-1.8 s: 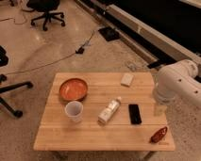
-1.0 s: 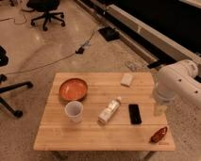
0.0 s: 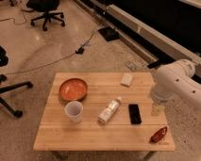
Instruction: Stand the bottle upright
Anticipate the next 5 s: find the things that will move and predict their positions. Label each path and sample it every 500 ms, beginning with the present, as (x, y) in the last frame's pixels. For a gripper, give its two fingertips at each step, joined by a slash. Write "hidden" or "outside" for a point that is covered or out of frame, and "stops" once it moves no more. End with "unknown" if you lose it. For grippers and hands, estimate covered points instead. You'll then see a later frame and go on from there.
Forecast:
robot's right gripper: (150, 114)/(145, 95) (148, 114)/(142, 95) (141, 115)/(136, 97) (137, 115)/(131, 97) (134, 115)/(127, 98) (131, 114)/(123, 97) (128, 113)/(121, 97) (126, 113)/(118, 97) (125, 113)/(116, 98) (124, 113)/(114, 98) (123, 113)/(113, 98)

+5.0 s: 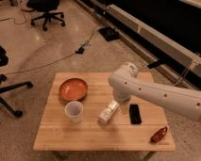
robot's right gripper: (123, 113)/(113, 98) (122, 112)/(112, 98) (121, 112)/(111, 98) (120, 112)/(109, 98) (119, 112)/(107, 99) (118, 112)/(105, 100) (118, 111)/(105, 100) (117, 111)/(104, 101) (116, 111)/(103, 101) stops

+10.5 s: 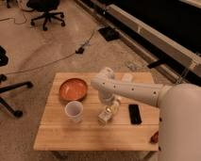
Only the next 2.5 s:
robot's right gripper: (114, 114)/(101, 105) (114, 112)/(101, 104) (116, 109)/(103, 101) (119, 108)/(106, 100) (120, 106)/(106, 100) (121, 106)/(108, 99)

